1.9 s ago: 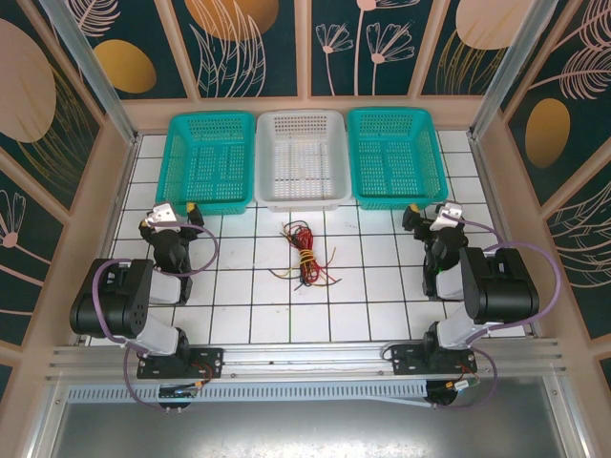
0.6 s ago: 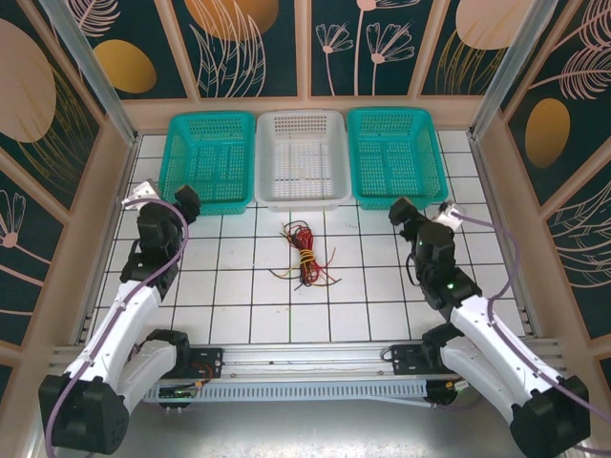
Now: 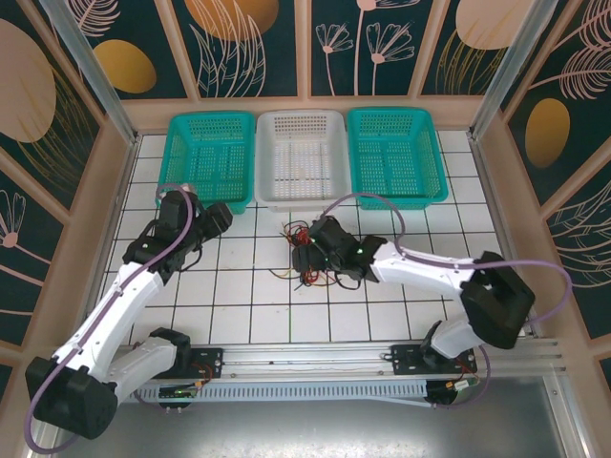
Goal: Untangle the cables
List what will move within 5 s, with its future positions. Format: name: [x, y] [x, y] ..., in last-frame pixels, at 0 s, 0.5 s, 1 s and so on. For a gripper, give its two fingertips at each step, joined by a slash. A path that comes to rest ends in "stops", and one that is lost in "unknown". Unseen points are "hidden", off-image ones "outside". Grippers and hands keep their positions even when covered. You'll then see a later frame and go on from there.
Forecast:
yellow cable: [304, 259] [304, 259] [290, 256] [277, 252] [266, 252] [265, 254] [256, 227] [239, 211] [235, 206] stops
black cable: [303, 255] [303, 255] [289, 254] [275, 249] [262, 247] [259, 247] [245, 220] [224, 207] [219, 204] stops
short red cable: [305, 253] [305, 253] [291, 252] [278, 250] [266, 249] [264, 249] [253, 220] [233, 206] [228, 203] stops
long red cable: [306, 256] [306, 256] [292, 254] [279, 252] [267, 251] [265, 251] [254, 222] [234, 208] [229, 205] stops
thin orange cable: [307, 260] [307, 260] [293, 259] [280, 254] [268, 253] [266, 253] [254, 223] [234, 208] [229, 205] stops
robot's left gripper: [203, 223]/[223, 212] [218, 230]/[241, 219] [243, 235]/[269, 221] [252, 245]/[275, 227] [252, 243]/[266, 226] [260, 234]/[262, 233] [244, 203]/[245, 200] [213, 192]/[214, 190] [207, 192]/[207, 189] stops
robot's right gripper: [300, 258]/[330, 254] [300, 266]/[315, 262] [294, 263]/[297, 262] [285, 260]/[287, 258] [274, 260]/[276, 257] [273, 262]/[276, 259] [278, 208]/[301, 202] [248, 244]/[263, 244] [231, 224]/[240, 226] [240, 228]/[253, 230] [239, 231]/[251, 232]

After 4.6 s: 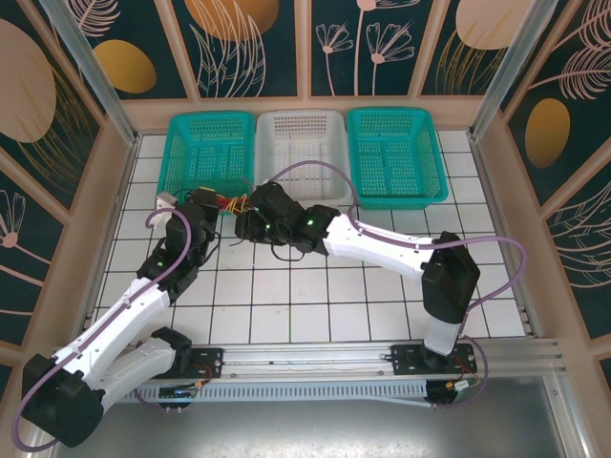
robot's left gripper: [207, 194]/[207, 192] [206, 195]/[206, 192] [207, 195]/[207, 193] [205, 196]/[205, 193] [205, 197]/[205, 195] [205, 199]/[205, 196] [205, 201]/[205, 198] [205, 201]/[205, 199] [206, 202]/[206, 199] [204, 202]/[204, 199] [204, 209]/[205, 206]
robot's right gripper: [241, 227]/[253, 229] [239, 231]/[251, 233] [238, 230]/[247, 232] [241, 233]/[253, 235] [238, 229]/[248, 231] [239, 230]/[249, 232] [238, 230]/[252, 232] [238, 231]/[247, 233] [237, 233]/[246, 235] [244, 235]/[245, 235] [255, 224]/[255, 224]

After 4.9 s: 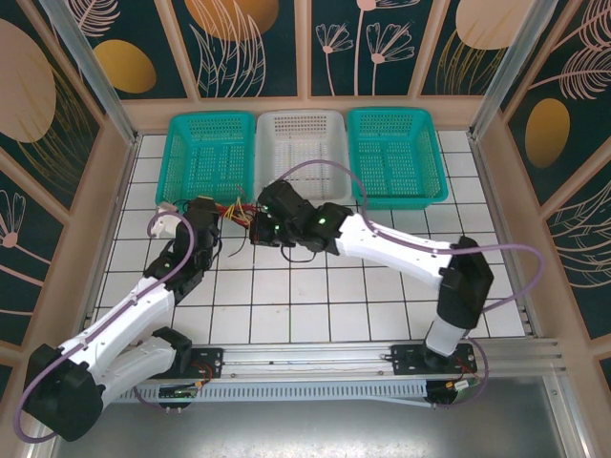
yellow cable: [236, 212] [252, 206] [268, 200] [276, 194] [272, 189] [268, 183] [277, 192] [275, 173] [240, 167] [251, 164] [274, 166]
black cable: [221, 213] [239, 204] [256, 195] [263, 190] [256, 191] [249, 192] [260, 202] [260, 165] [223, 146] [221, 163] [233, 186]
short red cable: [231, 211] [248, 205] [266, 200] [273, 196] [266, 195] [260, 194] [270, 207] [270, 170] [233, 145] [232, 162] [245, 188]
long red cable: [232, 213] [250, 208] [267, 203] [275, 200] [268, 198] [261, 196] [272, 209] [272, 172] [235, 147] [234, 164] [247, 190]
thin orange cable: [232, 213] [249, 208] [266, 203] [274, 199] [267, 198] [261, 196] [271, 208] [271, 172] [234, 147] [233, 164] [246, 190]
robot's left gripper: [203, 204]/[204, 201] [217, 201]/[218, 198] [267, 186]/[268, 185] [258, 145]/[257, 144] [213, 142]/[214, 140] [221, 170]/[223, 168] [263, 185]/[264, 186] [258, 147]/[257, 147] [206, 121]/[207, 119] [196, 149]/[198, 147] [226, 167]/[228, 167]
robot's right gripper: [253, 233]/[253, 233] [304, 187]/[304, 187] [325, 156]/[325, 156] [299, 209]/[299, 209] [270, 233]/[270, 233] [305, 156]/[305, 156] [345, 113]/[345, 113] [313, 189]/[313, 189] [275, 232]/[275, 232] [290, 178]/[290, 178] [369, 80]/[369, 80]

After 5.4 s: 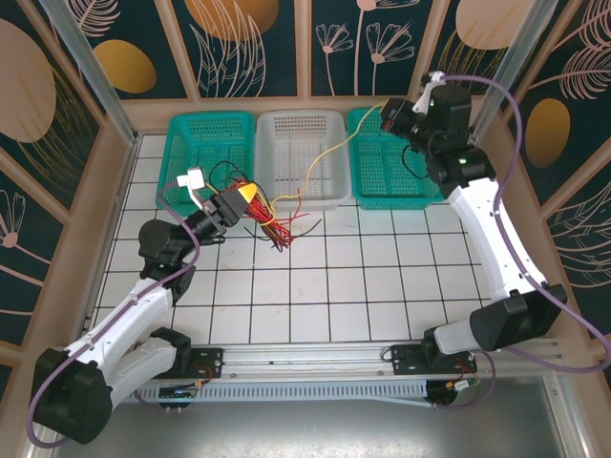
yellow cable: [291, 188] [270, 172] [267, 176] [271, 192] [296, 199] [310, 191] [317, 173] [312, 160] [310, 154] [309, 152] [301, 147]
black cable: [254, 207] [244, 169] [235, 150] [222, 181] [222, 230] [229, 258] [243, 270] [250, 267] stops
short red cable: [264, 212] [255, 174] [246, 155] [234, 182] [233, 230] [241, 254] [255, 263] [260, 259] [262, 255] stops
long red cable: [266, 215] [257, 177] [248, 156] [236, 184] [235, 232] [243, 257] [256, 266] [261, 263] stops
thin orange cable: [266, 214] [257, 176] [247, 156] [235, 184] [234, 231] [241, 256] [254, 266] [262, 265] stops
robot's left gripper: [254, 185]/[254, 186] [238, 144]/[237, 144] [216, 111]/[213, 112] [201, 166]/[200, 166] [199, 226]/[199, 224] [230, 247]/[231, 245] [231, 259]/[245, 239] [224, 240]/[245, 225] [229, 174]/[262, 180] [264, 140]/[280, 155] [277, 157]/[288, 170]
robot's right gripper: [385, 105]/[385, 105] [337, 178]/[337, 178] [335, 241]/[335, 241] [342, 239]/[342, 239] [400, 180]/[400, 180] [396, 157]/[396, 157] [376, 141]/[376, 141] [376, 100]/[376, 100] [374, 97]/[374, 97] [368, 92]/[368, 92] [359, 90]/[359, 90]

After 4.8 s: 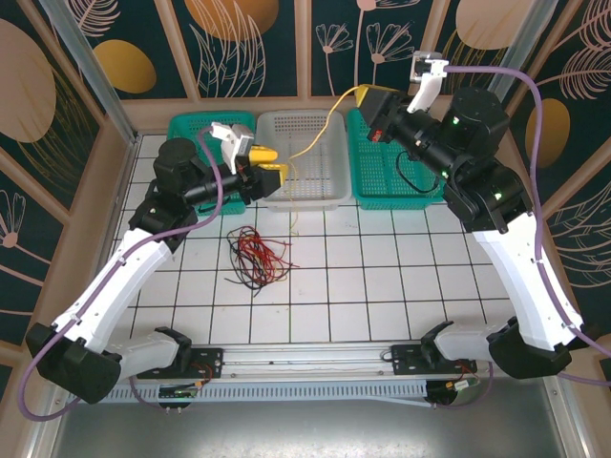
yellow cable: [307, 151] [296, 145] [299, 147] [293, 146] [294, 147] [297, 148] [242, 122] [203, 109] [202, 130] [204, 135] [204, 135]
robot's left gripper: [276, 154]/[286, 166] [283, 163]/[289, 170] [281, 166]/[289, 173] [285, 168]/[285, 168] [283, 168]/[286, 171] [286, 173]/[286, 173] [242, 132]/[242, 132] [184, 89]/[184, 89] [186, 147]/[209, 136] [164, 140]/[189, 125] [206, 239]/[220, 229]
robot's right gripper: [360, 90]/[360, 90] [354, 86]/[354, 86] [355, 85]/[355, 85] [354, 86]/[354, 86] [353, 89]/[353, 89] [355, 88]/[355, 88] [367, 90]/[399, 101] [343, 167]/[364, 174] [308, 187]/[331, 193] [280, 223]/[303, 225] [264, 259]/[279, 256]

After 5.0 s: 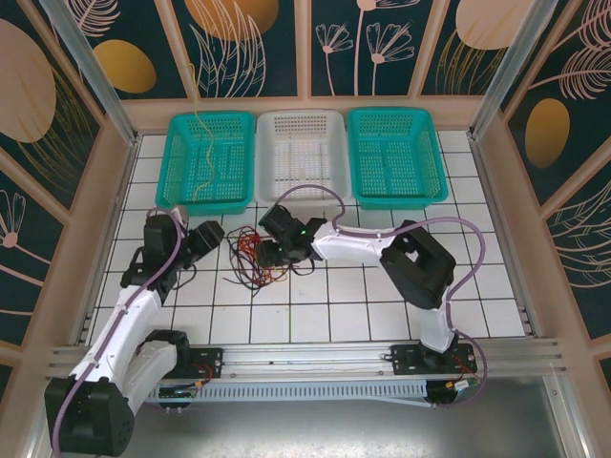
black cable: [252, 263] [257, 262] [263, 261] stops
short red cable: [262, 254] [283, 253] [302, 261] [308, 267] [310, 262] [314, 245] [315, 226] [327, 216] [365, 185] [405, 141] [405, 149]
long red cable: [263, 260] [277, 262] [294, 266] [302, 269] [302, 267] [304, 254] [308, 239] [306, 239] [301, 242] [301, 244] [299, 236]
thin orange cable: [264, 262] [281, 263] [297, 265] [304, 266] [305, 265] [309, 259] [314, 250] [315, 251] [317, 253] stops
robot's left gripper: [206, 238]/[219, 228] [230, 245]/[241, 238] [253, 244]/[264, 240] [252, 238]/[263, 234] [250, 238]/[260, 234] [258, 228]/[267, 224] [280, 212]/[289, 210] [298, 205]/[300, 205] [262, 224]/[262, 224] [267, 213]/[267, 213] [272, 172]/[272, 172]
robot's right gripper: [264, 258]/[279, 256] [284, 258]/[284, 258] [326, 270]/[344, 268] [320, 257]/[329, 256] [327, 268]/[327, 268] [322, 227]/[322, 227] [317, 211]/[317, 211] [312, 210]/[312, 210] [407, 167]/[407, 167] [419, 125]/[419, 125] [420, 111]/[422, 112]

